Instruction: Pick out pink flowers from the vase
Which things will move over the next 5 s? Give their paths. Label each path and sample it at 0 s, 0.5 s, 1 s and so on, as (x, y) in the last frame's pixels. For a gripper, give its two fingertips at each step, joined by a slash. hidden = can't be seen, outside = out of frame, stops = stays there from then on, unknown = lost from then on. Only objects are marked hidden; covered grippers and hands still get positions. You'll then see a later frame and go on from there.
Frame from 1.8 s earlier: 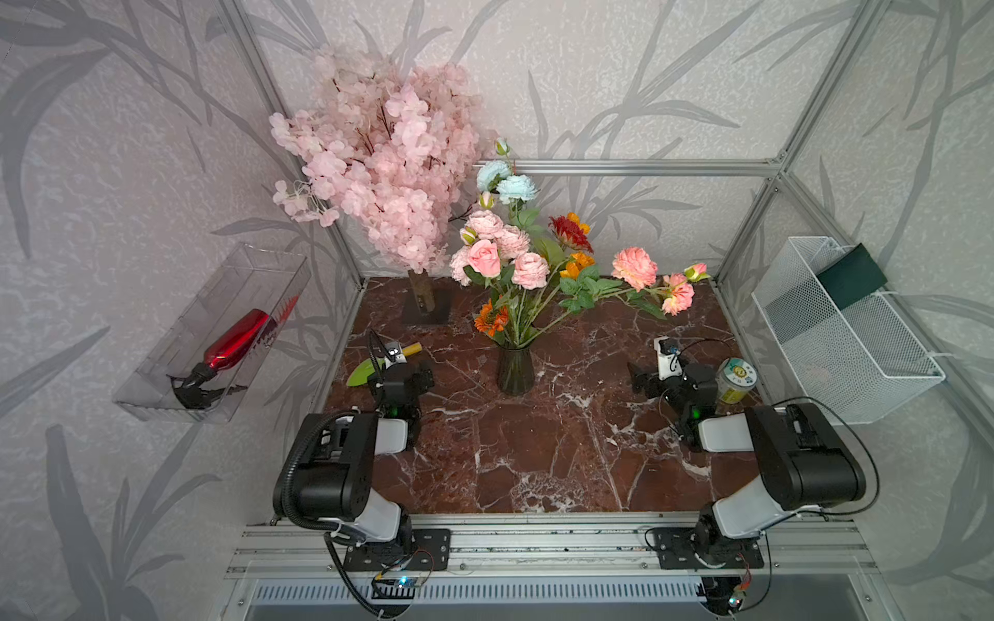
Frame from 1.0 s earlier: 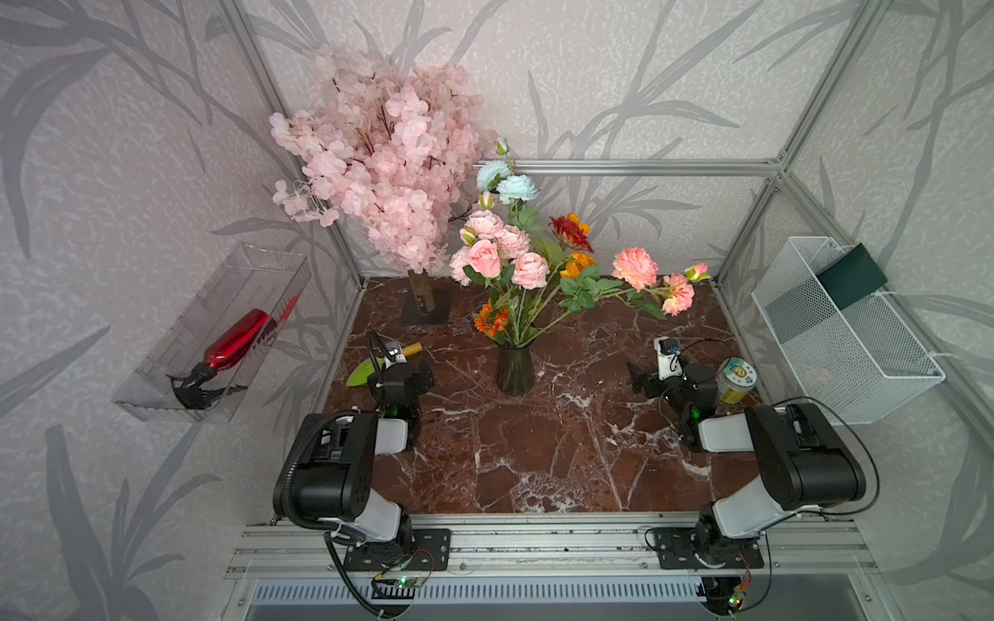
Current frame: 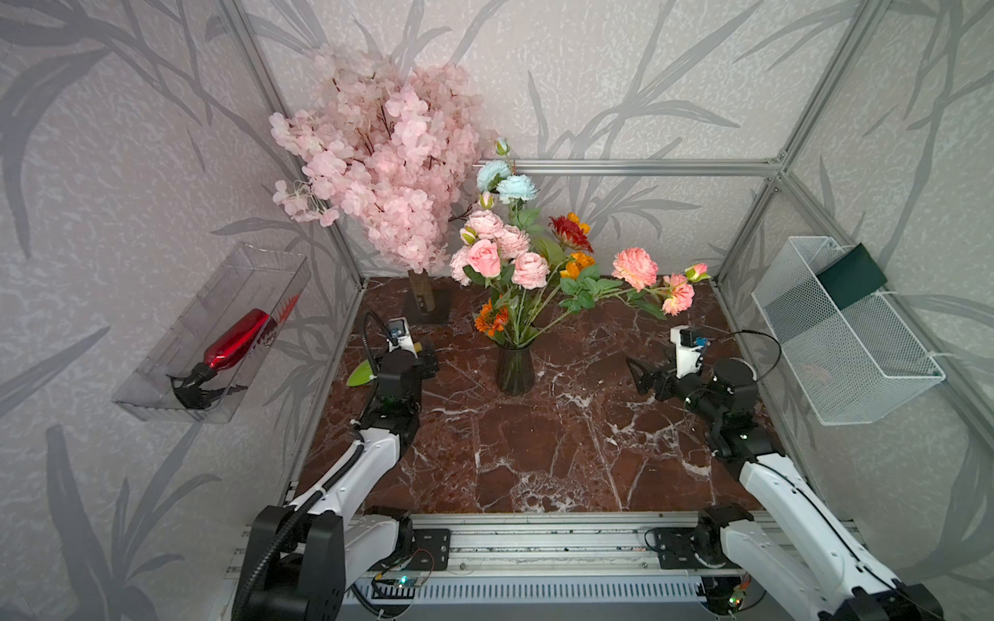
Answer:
coral pink peony stem: (624, 290) (624, 290) (624, 290) (624, 290) (624, 290) (621, 285) (614, 277) (596, 258) (569, 219) (524, 170) (571, 207)
left gripper: (391, 348)/(436, 351) (435, 365)/(471, 378) (489, 368)/(520, 388) (522, 352)/(550, 373) (536, 341)/(554, 355) (540, 334)/(552, 343) (541, 328)/(547, 332) (531, 319)/(537, 324) (520, 292)/(526, 295) (510, 264)/(517, 267) (545, 298)/(550, 302)
right gripper: (626, 359)/(652, 342) (597, 391)/(625, 371) (586, 409)/(615, 386) (589, 406)/(619, 383) (589, 404)/(619, 381) (589, 404)/(618, 380) (588, 403)/(617, 380) (576, 383)/(604, 356) (565, 357)/(594, 327) (563, 347)/(591, 315) (570, 349)/(589, 312)

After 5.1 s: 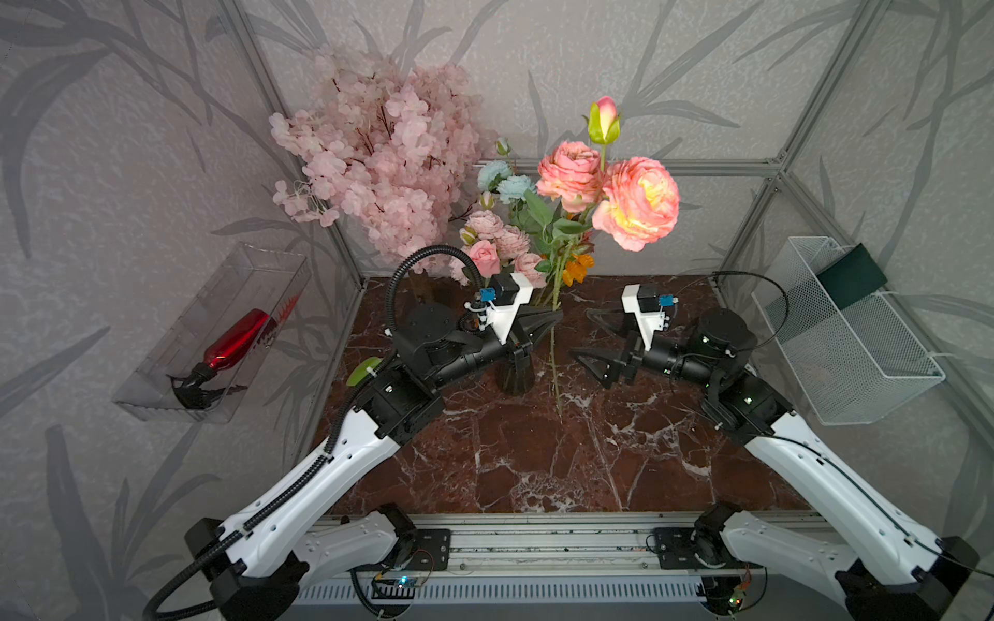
coral pink peony stem: (593, 225) (595, 232) (597, 233) (600, 230) (590, 227) (644, 228) (660, 275) (651, 308) (646, 321) (640, 332) (635, 340)
left gripper: (558, 312)/(562, 317) (566, 321)/(569, 325) (568, 321)/(571, 326) (564, 317)/(569, 330) (541, 329)/(560, 348) (535, 350)/(556, 370) (544, 354)/(565, 376) (548, 351)/(571, 373) stops
right gripper: (572, 351)/(589, 312) (566, 351)/(578, 321) (562, 345)/(569, 328) (559, 341)/(563, 333) (568, 341)/(570, 335) (633, 327)/(636, 320) (666, 334)/(673, 331) (658, 344)/(664, 341) (650, 350)/(657, 347) (645, 357)/(651, 355) (640, 362)/(646, 360)

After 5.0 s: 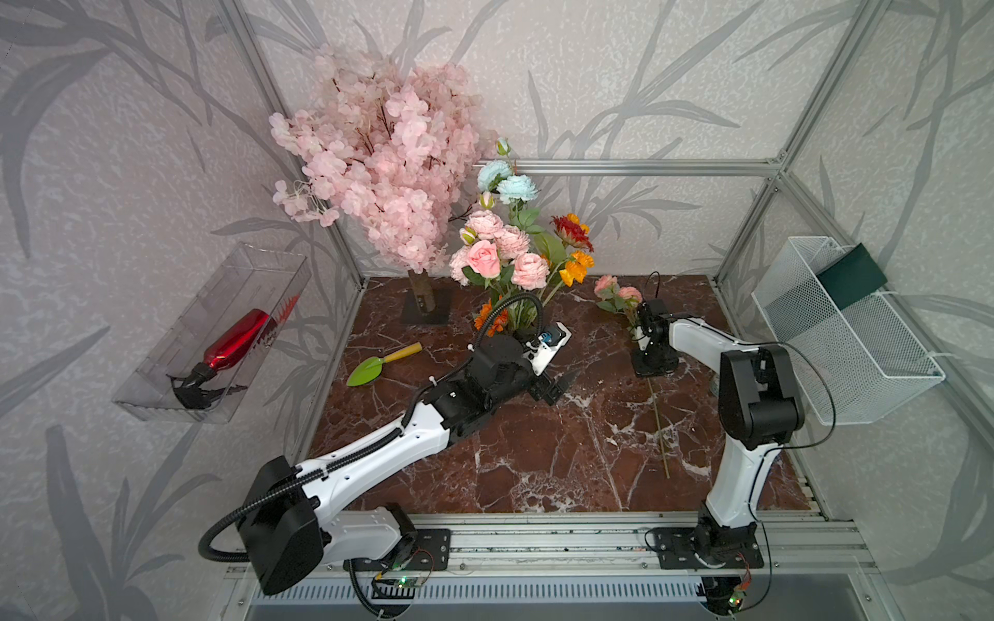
left gripper: (551, 349)/(575, 373) (551, 349)/(575, 373) (548, 351)/(572, 374) (534, 350)/(561, 370) (512, 346)/(543, 365) (500, 346)/(529, 364) (499, 352)/(526, 371) (502, 345)/(531, 358) (502, 331)/(532, 339) (505, 327)/(529, 330) (513, 326)/(523, 328)
right gripper: (640, 362)/(646, 360) (638, 365)/(648, 363) (634, 360)/(652, 356) (613, 359)/(636, 349) (588, 360)/(613, 341) (571, 362)/(597, 339) stops

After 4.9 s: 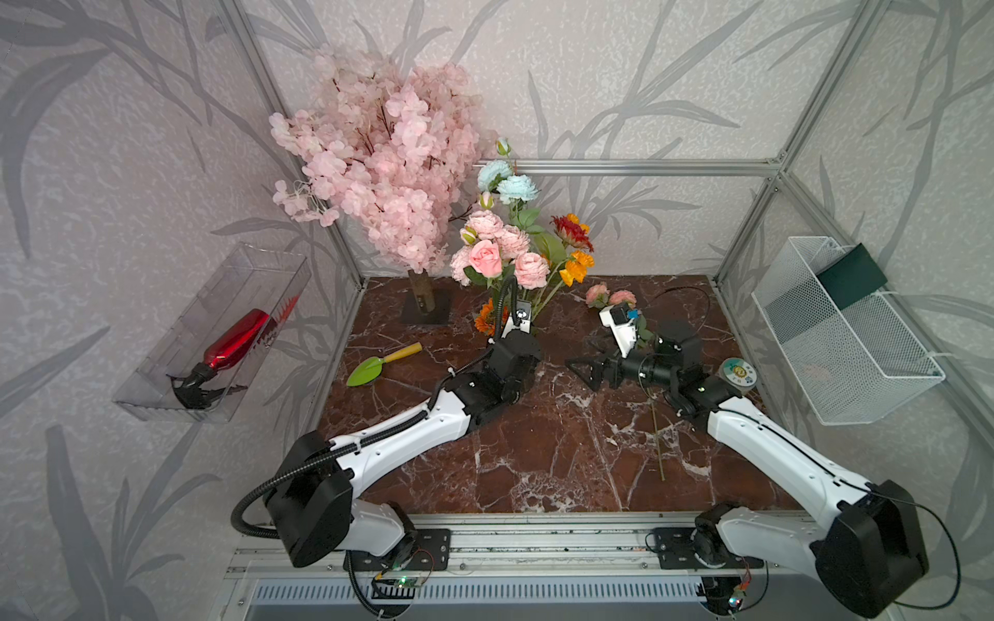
pale pink peony stem: (503, 281) (508, 280) (509, 282) (517, 285) (529, 276) (540, 259) (528, 242) (520, 229) (525, 233) (522, 234) (525, 242)
single pink rose: (491, 278) (493, 277) (492, 284) (488, 306) (480, 324) (471, 337) stops
left gripper: (513, 326)/(523, 328) (516, 326)/(523, 328) (515, 328)/(522, 329) (516, 329)/(522, 331) (520, 324)/(526, 326) (525, 315)/(531, 318) (531, 300)/(537, 304) (536, 290)/(543, 293) (539, 293)/(545, 297) (530, 292)/(545, 304) (527, 309)/(554, 326)
right gripper: (564, 362)/(592, 340) (564, 363)/(592, 340) (564, 363)/(592, 340) (564, 363)/(592, 340) (562, 357)/(589, 334) (559, 348)/(586, 323) (553, 329)/(573, 300) (547, 313)/(561, 285) (542, 312)/(548, 301) stops

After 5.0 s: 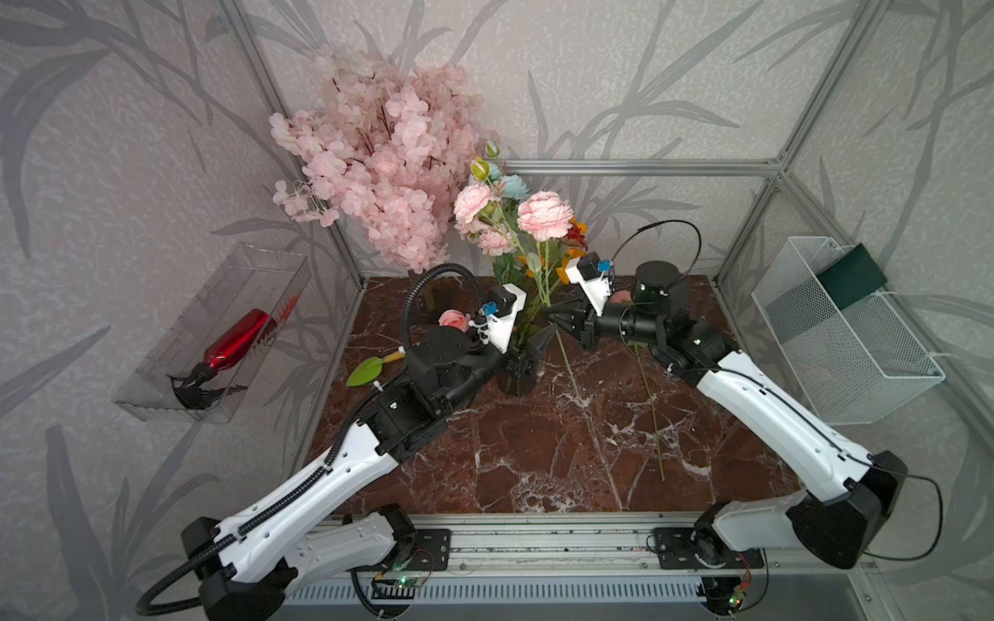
pale pink peony stem: (525, 242) (583, 261) (641, 280) (657, 300) (645, 322) (635, 339) (627, 351) stops
left gripper: (527, 309)/(554, 326) (540, 328)/(567, 347) (554, 348)/(579, 369) (561, 355)/(586, 376) (565, 353)/(589, 375) (566, 354)/(590, 375) (565, 356)/(589, 377) (563, 364)/(586, 385) (562, 368)/(586, 388) (560, 367)/(584, 387) (537, 356)/(561, 376)
right gripper: (545, 314)/(548, 307) (594, 320)/(597, 314) (642, 327)/(647, 320) (654, 338)/(658, 333) (641, 354)/(644, 349) (631, 368)/(634, 364) (626, 379)/(629, 374) (625, 381)/(631, 369) (624, 381)/(633, 365) (626, 374)/(636, 356) (624, 362)/(637, 342)

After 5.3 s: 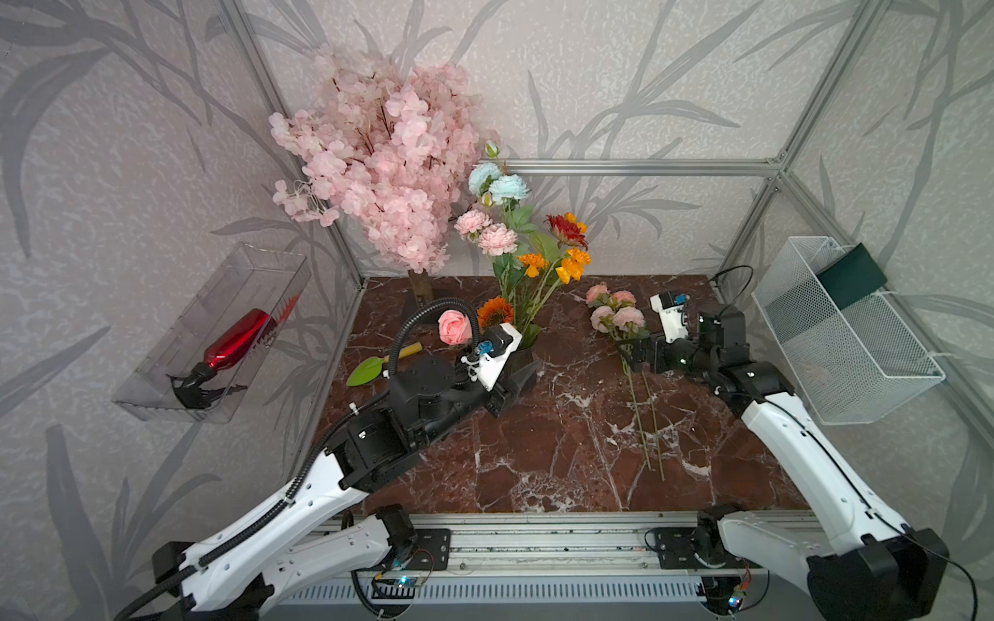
single pink rose: (469, 338) (469, 338) (469, 338) (469, 338) (469, 338) (467, 335) (466, 331) (466, 327) (479, 314) (485, 295) (474, 269)
left gripper: (514, 346)/(539, 365) (496, 378)/(520, 397) (481, 405)/(505, 425) (478, 391)/(506, 408) (475, 377)/(506, 394) (480, 366)/(509, 382) (485, 356)/(506, 368) (493, 350)/(500, 355) (496, 342)/(503, 346) (501, 329)/(507, 332) (505, 304)/(511, 307)
right gripper: (620, 354)/(635, 334) (586, 363)/(607, 340) (557, 371)/(583, 348) (551, 374)/(578, 351) stops

